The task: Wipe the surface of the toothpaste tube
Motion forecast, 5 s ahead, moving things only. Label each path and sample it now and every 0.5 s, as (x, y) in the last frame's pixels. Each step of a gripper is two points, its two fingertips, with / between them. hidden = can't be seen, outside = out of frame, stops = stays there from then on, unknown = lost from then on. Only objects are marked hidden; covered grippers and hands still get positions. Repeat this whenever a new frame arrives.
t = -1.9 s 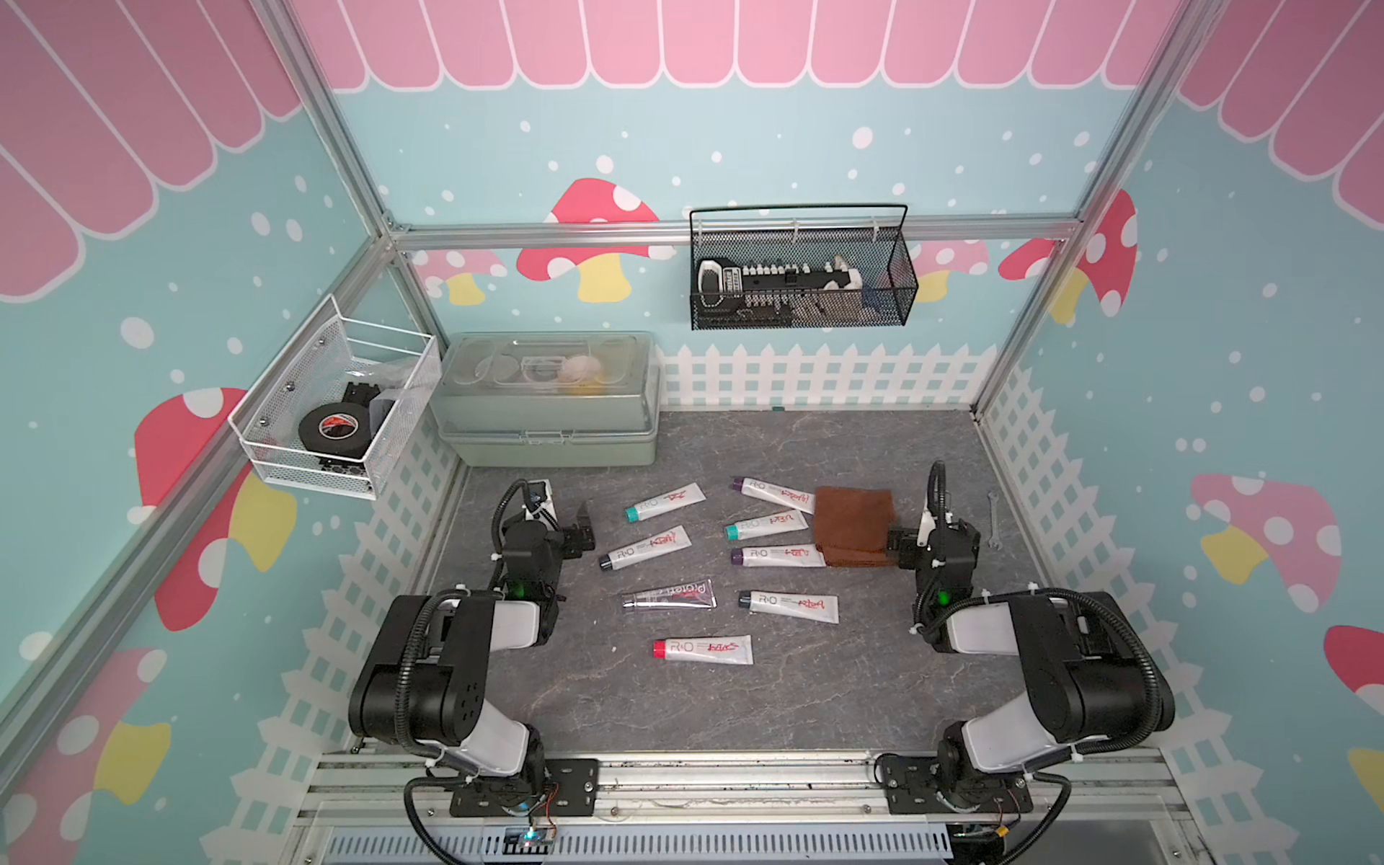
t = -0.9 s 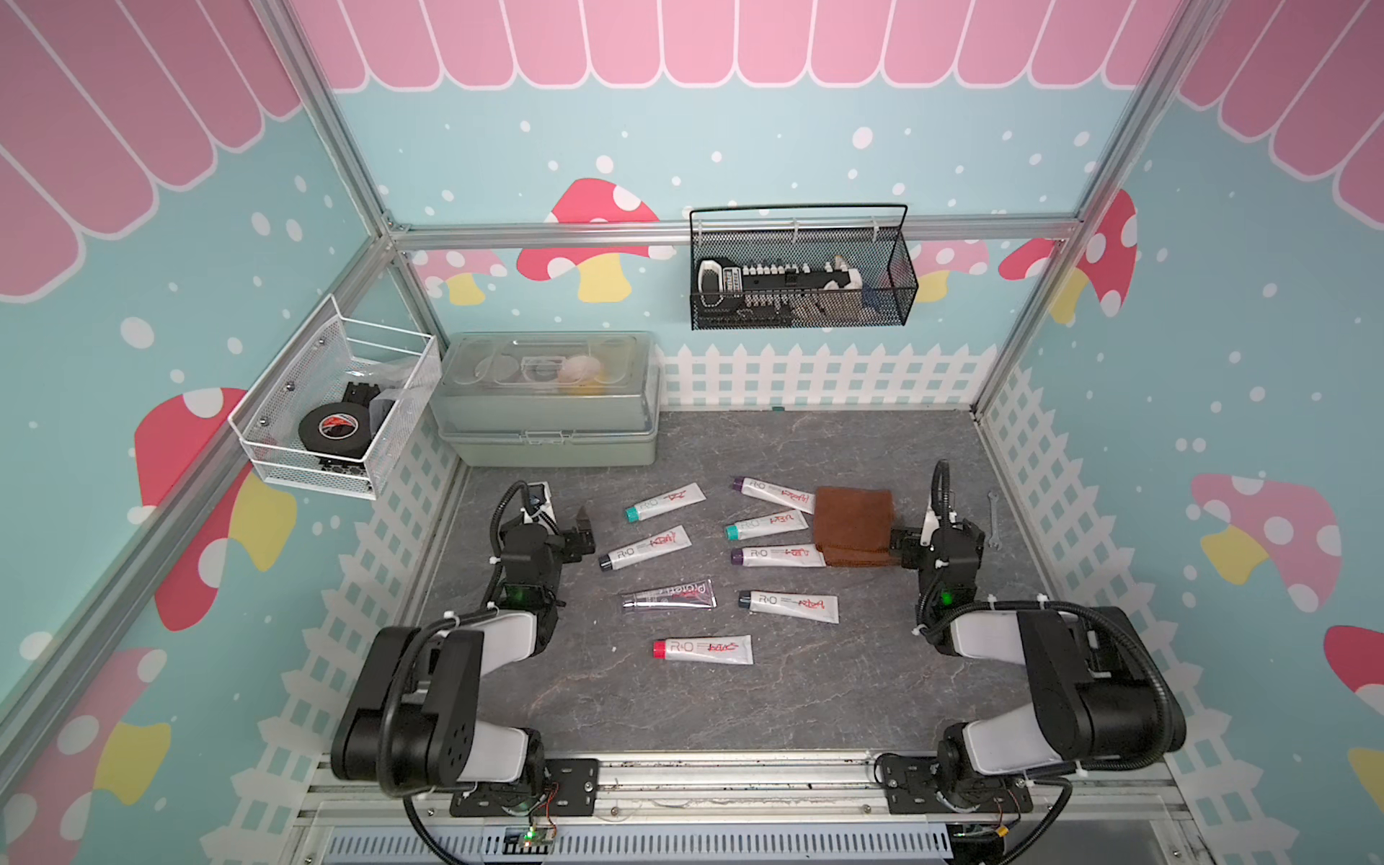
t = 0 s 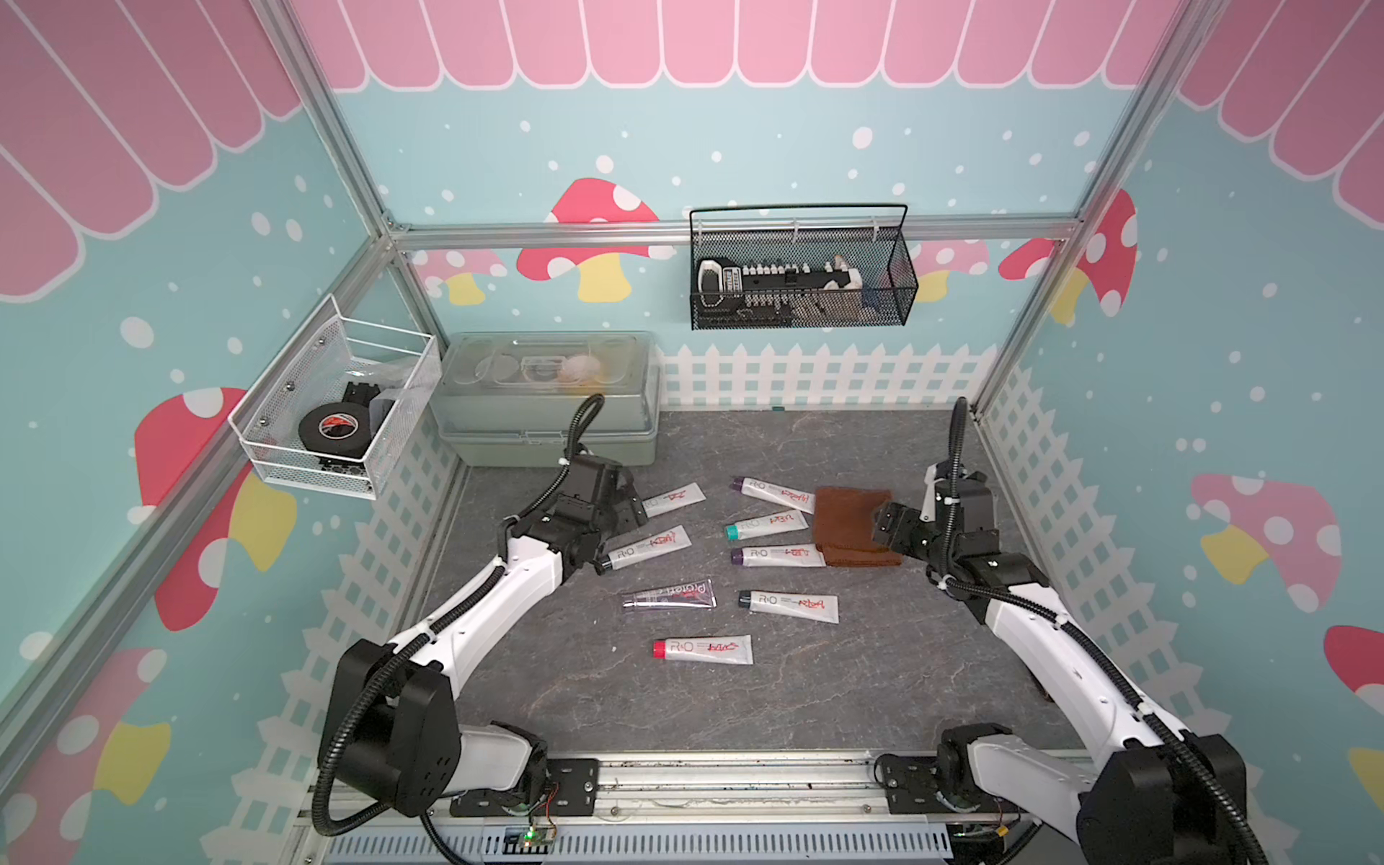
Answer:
brown cloth: (854, 525) (854, 525) (854, 525) (854, 525) (854, 525) (854, 525) (854, 525) (854, 525) (856, 528) (856, 532) (865, 553)
robot's left gripper: (591, 515)/(634, 499) (685, 561)/(733, 566) (741, 578)/(785, 593) (757, 595)/(797, 614) (752, 610)/(777, 623) (760, 608)/(772, 616) (770, 603)/(795, 622) (744, 607)/(771, 623) (745, 597)/(772, 609) (747, 601)/(773, 612) (761, 607)/(787, 621)
robot's right gripper: (876, 513)/(921, 527) (841, 551)/(881, 557) (847, 554)/(888, 560) (851, 558)/(893, 563) (856, 563)/(890, 567) (861, 565)/(890, 568) (869, 556)/(900, 560) (839, 501)/(873, 504) (810, 505)/(837, 505) (823, 514)/(835, 514) (848, 535)/(850, 536)

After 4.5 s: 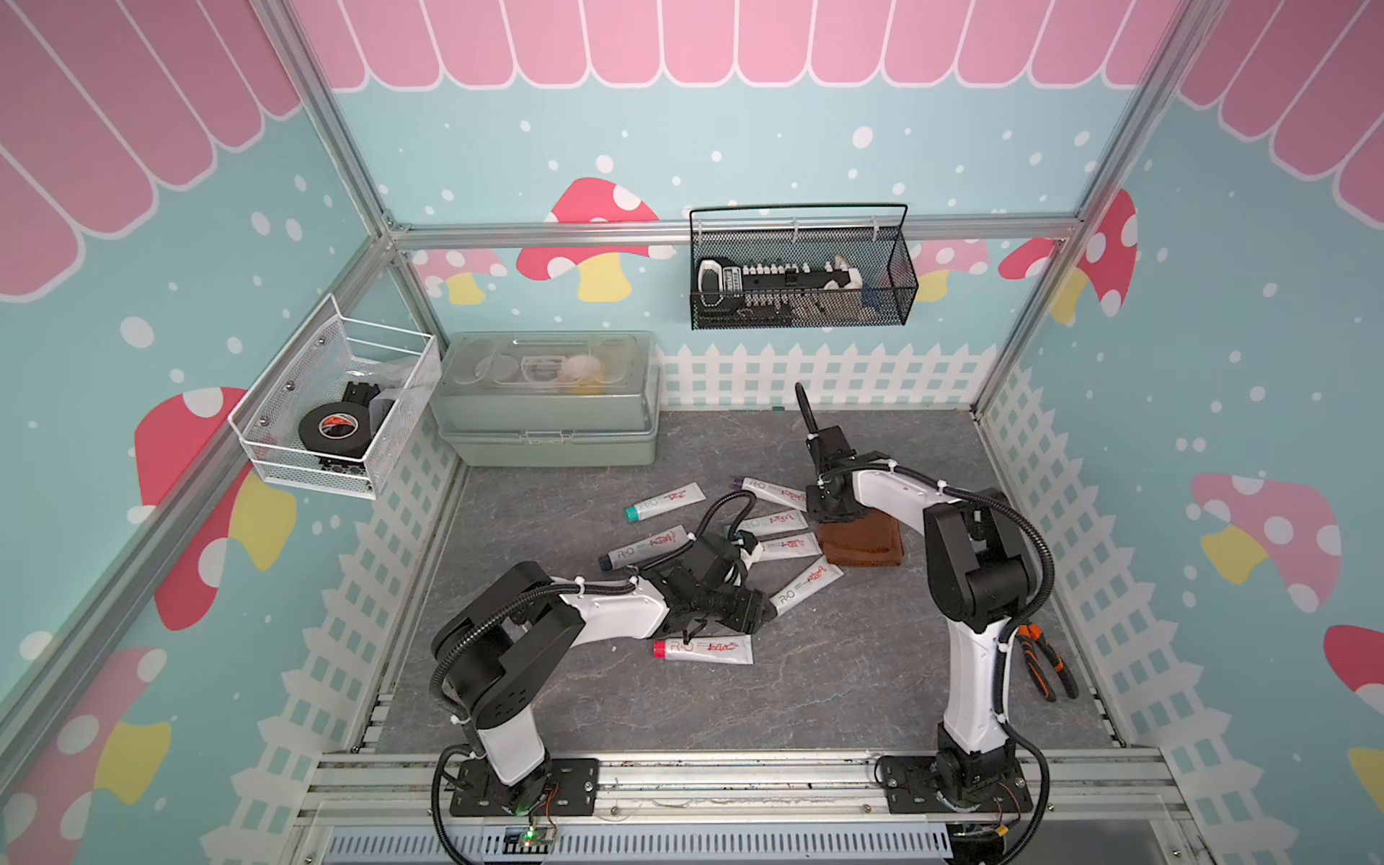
brown cloth: (856, 532) (865, 553) (874, 574) (882, 595) (869, 608) (869, 601) (863, 595) (871, 593) (873, 592) (870, 591) (883, 593)
robot's left gripper: (747, 601)/(773, 612) (761, 607)/(787, 621) (765, 603)/(792, 618) (784, 608)/(794, 614) stops
robot's right gripper: (823, 514)/(835, 514) (848, 535)/(850, 536) (863, 560)/(865, 560) (858, 571)/(861, 572) (837, 589)/(840, 589) (837, 585)/(840, 585) (839, 572)/(842, 573) (828, 576)/(830, 576) (850, 572)/(852, 573) (826, 580)/(828, 581) (853, 573)/(854, 573)

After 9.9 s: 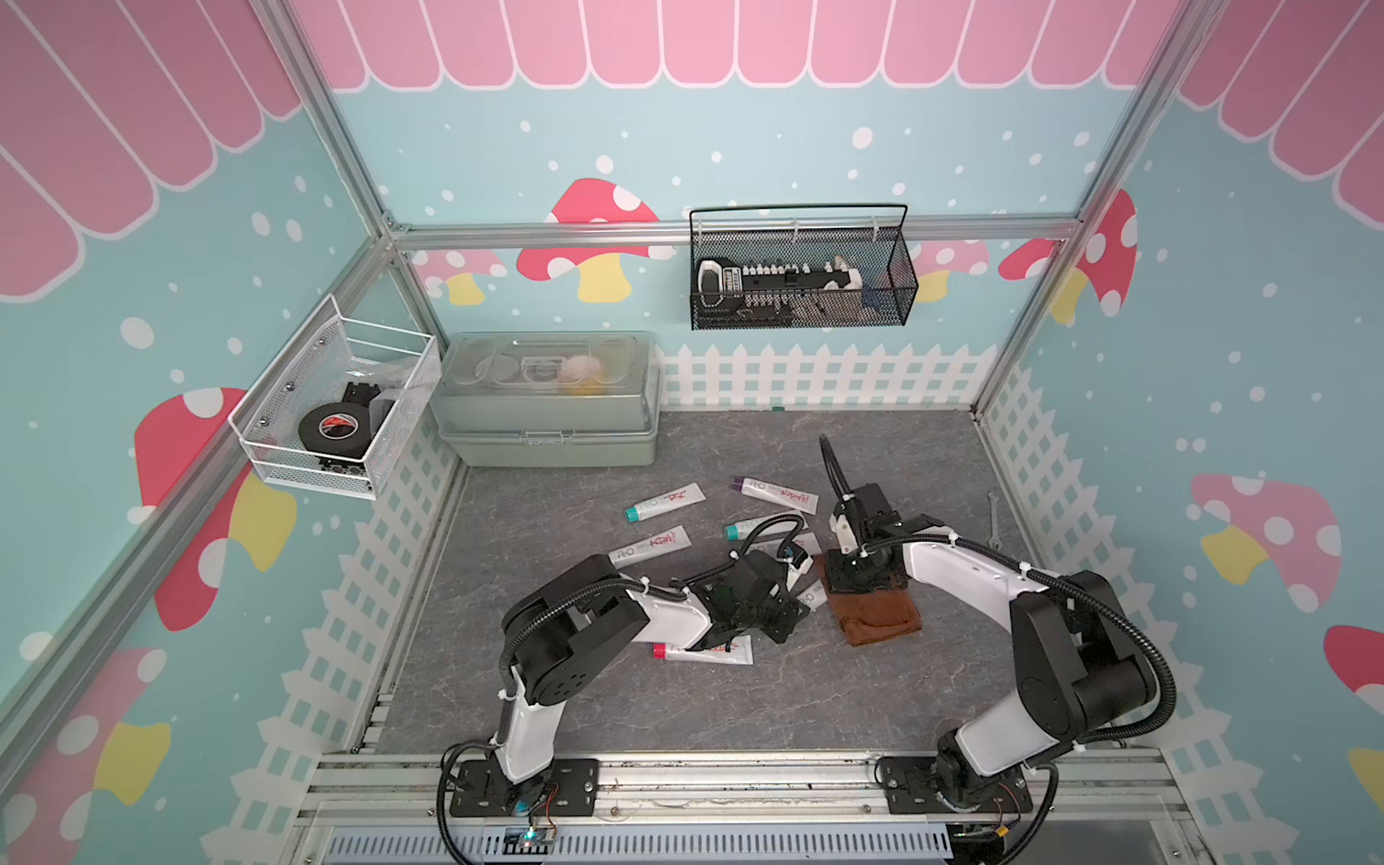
white toothpaste tube with dark cap: (820, 590) (821, 589) (822, 588) (822, 588) (822, 588) (822, 588) (828, 577) (843, 550) (858, 523) stops
brown cloth: (867, 599) (882, 593) (891, 589) (880, 592) (888, 585) (884, 586) (884, 596) (906, 611) (928, 625) (924, 627) (916, 625)
robot's left gripper: (797, 605)/(806, 612) (797, 605)/(806, 612) (797, 605)/(806, 612) (797, 605)/(806, 612) (797, 605)/(806, 612) (797, 605)/(806, 612) (798, 605)/(807, 612) (826, 574)/(836, 581) (838, 536)/(851, 543) (800, 533)/(827, 547) (735, 534)/(763, 547)
robot's right gripper: (833, 584)/(835, 584) (841, 572)/(843, 572) (853, 566)/(855, 566) (833, 577)/(835, 577) (866, 567)/(869, 567) (838, 570)/(840, 570) (858, 571)/(861, 571) (891, 585)/(894, 586) (897, 596)/(900, 597) (892, 598)/(895, 599) (877, 597)/(881, 598)

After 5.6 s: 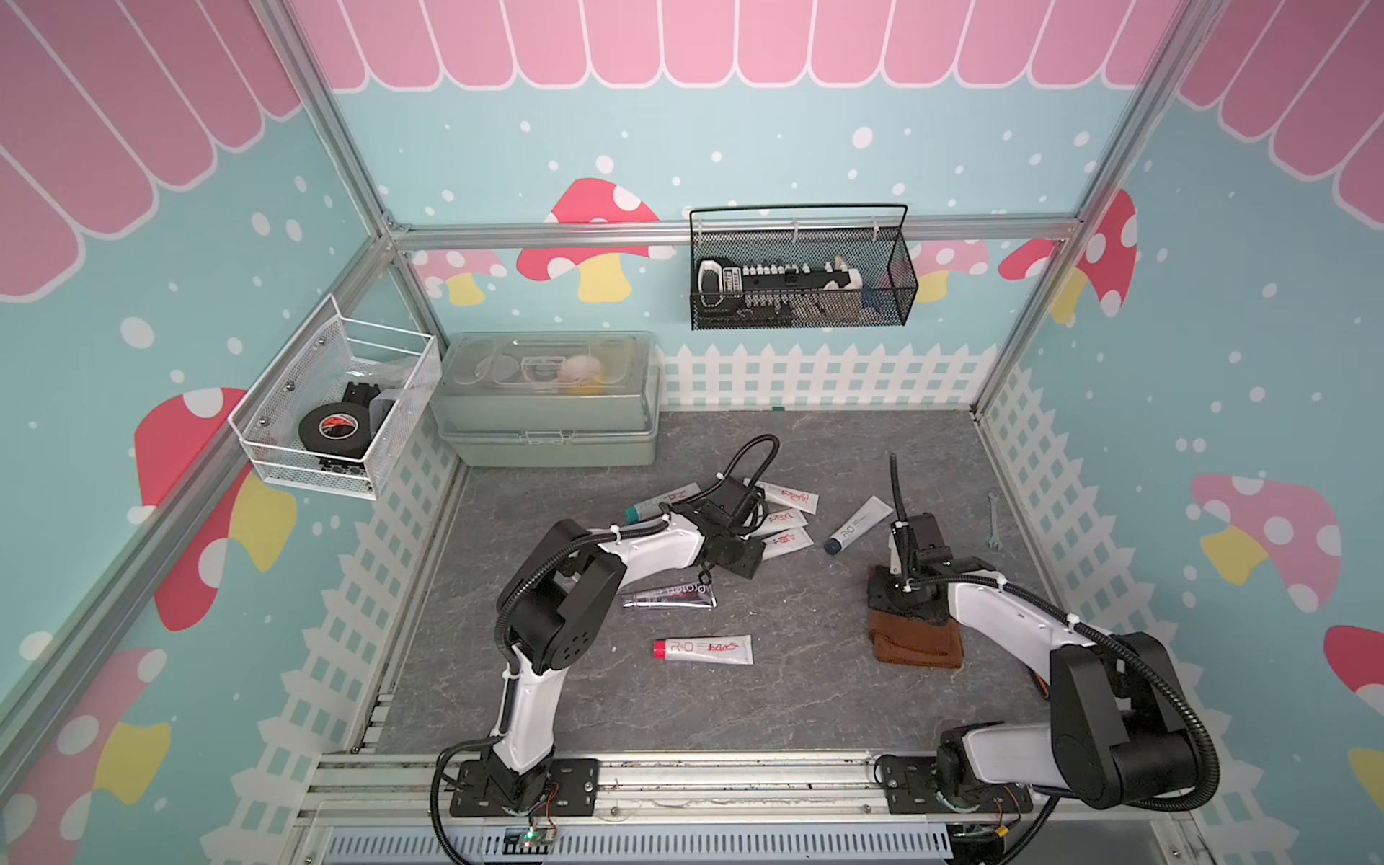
white toothpaste tube with dark cap: (768, 549) (778, 568) (810, 611) (812, 621) stops
brown cloth: (915, 625) (915, 625) (911, 620) (897, 611) (876, 607) (870, 608) (888, 610) (884, 611) (879, 612) (887, 614) (870, 621)
robot's left gripper: (734, 549)/(759, 561) (752, 577)/(762, 582) (783, 631)/(792, 640) (778, 637)/(794, 653) (789, 635)/(799, 644) stops
robot's right gripper: (877, 597)/(880, 597) (876, 596)/(880, 597) (877, 591)/(881, 592) (872, 581)/(875, 581) (833, 593)/(836, 594) (830, 592)/(833, 592) (852, 587)/(855, 587) (836, 610)/(839, 610) (838, 599)/(841, 599) (855, 594)/(858, 595) (830, 604)/(833, 604)

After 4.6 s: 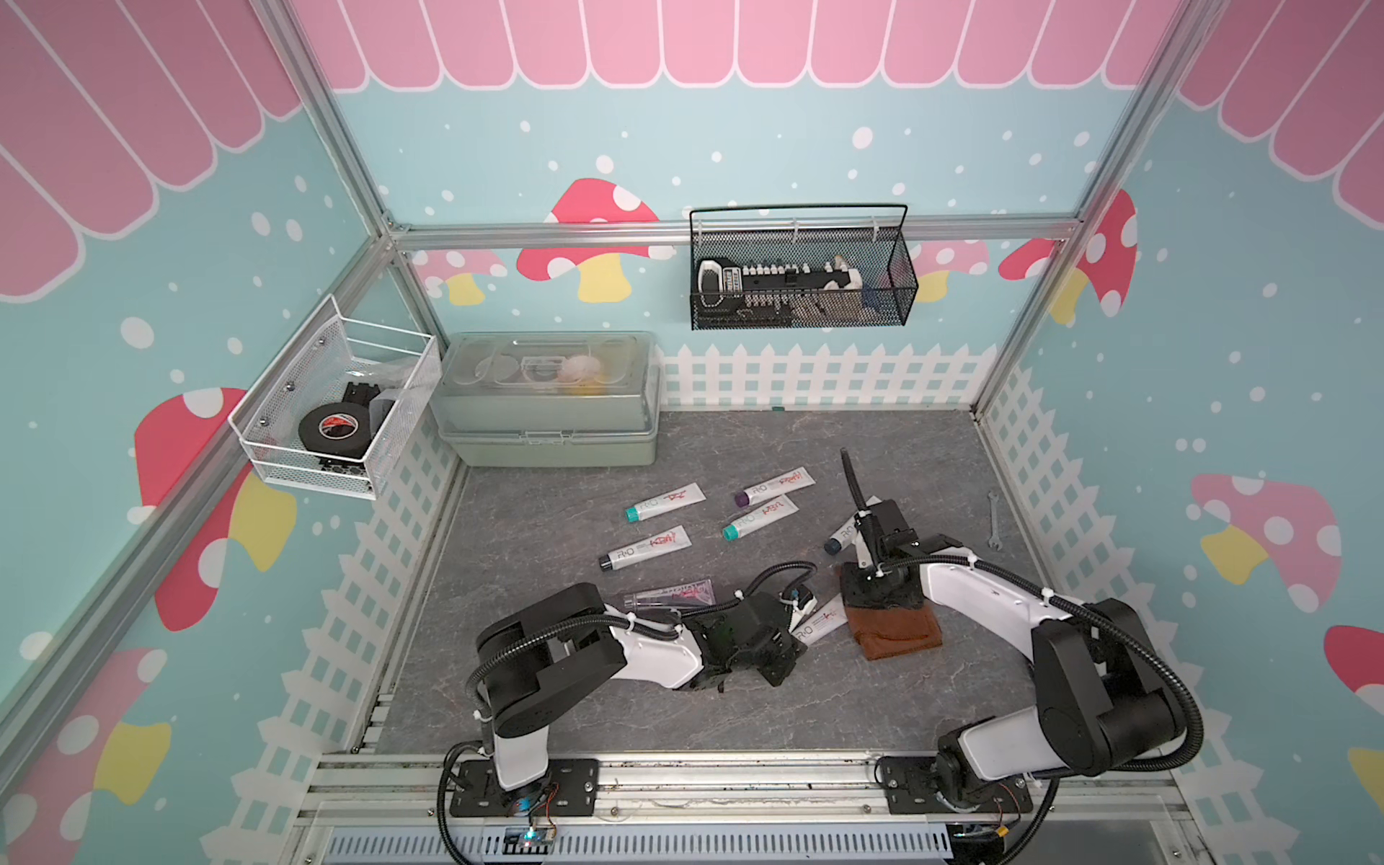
brown cloth: (889, 614) (865, 623) (887, 618) (850, 608) (862, 609) (864, 612) (859, 616) (878, 611) (876, 604) (862, 606) (874, 606)
robot's right gripper: (850, 595)/(853, 596) (828, 609)/(831, 610) (848, 599)/(851, 599) (820, 588)/(823, 588) (825, 603)/(827, 602) (846, 591)/(850, 591) (825, 600)/(828, 600) (840, 594)/(844, 594) (854, 582)/(857, 582) (817, 602)/(820, 602) (837, 589)/(841, 588)

